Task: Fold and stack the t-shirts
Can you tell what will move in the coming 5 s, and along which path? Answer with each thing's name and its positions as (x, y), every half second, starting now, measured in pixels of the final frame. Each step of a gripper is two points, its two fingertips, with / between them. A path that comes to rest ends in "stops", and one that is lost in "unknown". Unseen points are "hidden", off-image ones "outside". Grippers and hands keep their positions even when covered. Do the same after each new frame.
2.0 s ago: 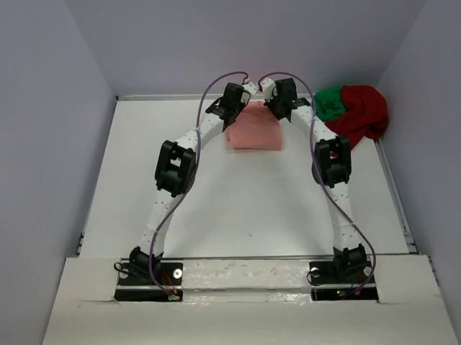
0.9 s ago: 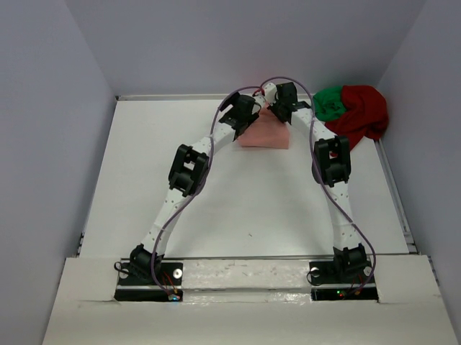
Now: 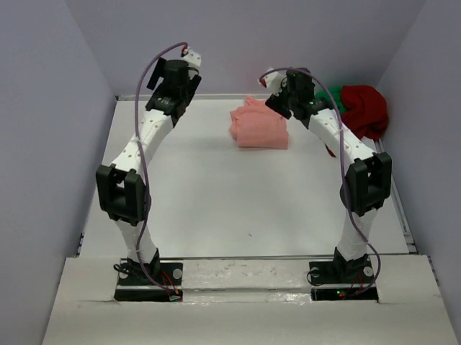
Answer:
pink t-shirt: (260, 125) (260, 124) (259, 124) (256, 134) (250, 151) (247, 161) stops
robot's left gripper: (156, 81)/(180, 91) (138, 135)/(162, 144) (130, 135)/(155, 142) (133, 139)/(158, 146) (133, 137)/(158, 144) (135, 139)/(160, 146) (139, 131)/(164, 138) (176, 153)/(187, 158) (197, 173)/(202, 174) (205, 169)/(209, 168) (223, 165)/(227, 163)
robot's right gripper: (285, 106)/(300, 86) (272, 126)/(274, 105) (265, 118)/(265, 99) (265, 128)/(266, 109) (256, 151)/(258, 131) (252, 167)/(254, 146) (251, 121)/(258, 99) (313, 102)/(328, 82) (323, 116)/(339, 96) (325, 119)/(341, 99) (324, 121)/(339, 101)

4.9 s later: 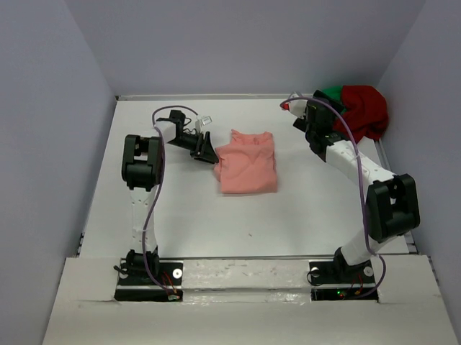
pink t-shirt: (246, 164) (254, 164) (262, 165) (252, 158) (241, 151) (236, 149) (233, 150) stops
robot's left gripper: (216, 162)/(220, 161) (235, 169)/(238, 168) (240, 169)/(240, 169) (236, 158)/(236, 158) (214, 145)/(214, 145) (213, 149)/(225, 156) (188, 139)/(206, 148) (145, 139)/(167, 144) (142, 146)/(164, 151) (140, 150)/(163, 156) (142, 150)/(164, 156)
robot's right gripper: (324, 121)/(339, 101) (326, 121)/(341, 101) (328, 121)/(343, 101) (327, 121)/(343, 102) (326, 123)/(342, 104) (317, 135)/(333, 116) (273, 131)/(288, 113) (247, 125)/(254, 117) (238, 131)/(244, 125) (230, 143)/(236, 135) (231, 141)/(232, 140)

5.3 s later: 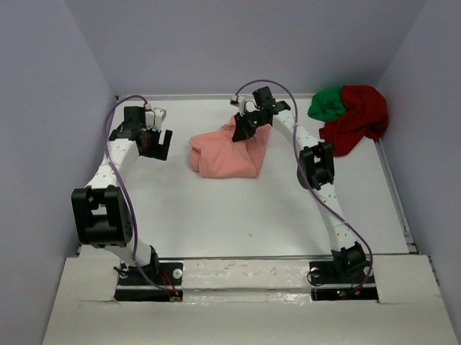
pink t-shirt: (231, 150) (241, 146) (251, 141) (256, 139) (261, 137) stops
robot's left gripper: (143, 150)/(165, 156) (145, 150)/(167, 156) (146, 148)/(168, 153) (146, 147)/(168, 153) (148, 150)/(170, 156) (153, 152)/(174, 158) (188, 156)/(205, 166) (206, 152)/(221, 160) (220, 150)/(232, 158) (225, 130)/(238, 140) (226, 134)/(240, 143)
robot's right gripper: (232, 141)/(232, 141) (245, 130)/(245, 130) (256, 125)/(256, 125) (269, 124)/(269, 124) (267, 122)/(278, 114) (272, 130)/(289, 116) (274, 136)/(289, 119) (282, 151)/(297, 134) (287, 143)/(302, 127) (277, 121)/(290, 109) (272, 123)/(277, 119)

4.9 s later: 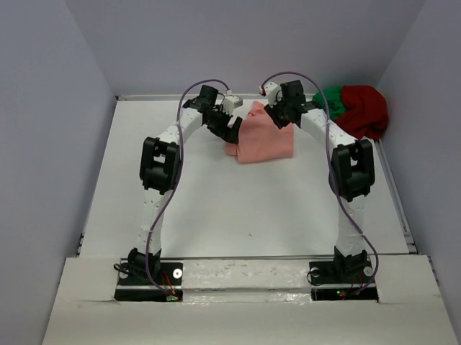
pink t-shirt: (261, 137) (261, 137) (261, 137) (261, 137) (263, 136) (267, 132) (267, 133) (269, 131) (274, 129) stops
robot's left gripper: (226, 134)/(239, 143) (227, 130)/(241, 140) (232, 131)/(238, 135) (235, 136)/(235, 136) (238, 131)/(238, 131) (250, 121)/(250, 121) (250, 114)/(250, 114) (254, 116)/(254, 116) (255, 112)/(255, 112) (246, 101)/(260, 116) (233, 101)/(248, 115)
robot's right gripper: (274, 123)/(279, 118) (263, 119)/(272, 112) (262, 125)/(270, 118) (266, 126)/(266, 126) (271, 118)/(271, 118) (280, 118)/(280, 118) (290, 119)/(290, 119) (294, 113)/(294, 113) (298, 111)/(298, 111) (296, 119)/(312, 106) (299, 115)/(316, 101)

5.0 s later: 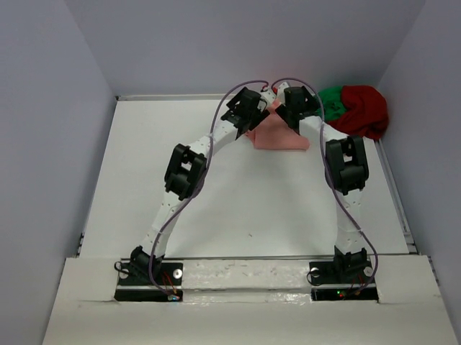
pink t-shirt: (277, 127) (277, 127) (277, 127) (276, 130) (270, 146) (264, 159) stops
robot's left gripper: (235, 103)/(249, 117) (184, 81)/(206, 93) (168, 129)/(189, 139) (157, 129)/(179, 138) (152, 135)/(175, 144) (154, 134)/(176, 144) (164, 136)/(185, 146) (180, 149)/(198, 159) (209, 156)/(223, 164) (219, 161)/(231, 167) (226, 156)/(236, 159)
robot's right gripper: (299, 117)/(316, 103) (288, 105)/(306, 88) (275, 117)/(292, 104) (278, 127)/(295, 117) (271, 147)/(286, 138) (266, 156)/(278, 146) (290, 147)/(308, 134) (292, 178)/(306, 165) (291, 173)/(307, 161) (291, 166)/(309, 155) (291, 155)/(309, 144)

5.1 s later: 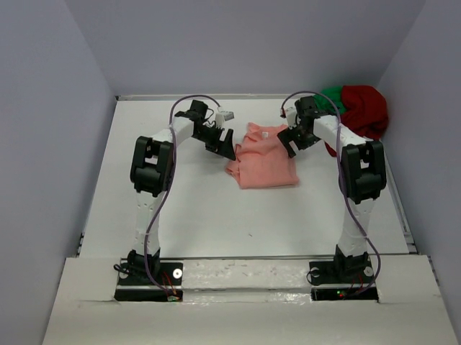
pink t-shirt: (264, 159) (264, 159) (270, 160) (272, 160) (274, 159) (259, 157) (238, 154) (214, 152) (193, 148) (163, 141) (149, 142)
robot's left gripper: (227, 156)/(237, 159) (237, 157)/(246, 159) (250, 160)/(257, 162) (254, 161)/(257, 162) (258, 162)/(258, 162) (242, 158)/(242, 158) (221, 157)/(221, 157) (195, 152)/(195, 152) (177, 149)/(177, 149) (145, 137)/(145, 137) (127, 143)/(127, 143)

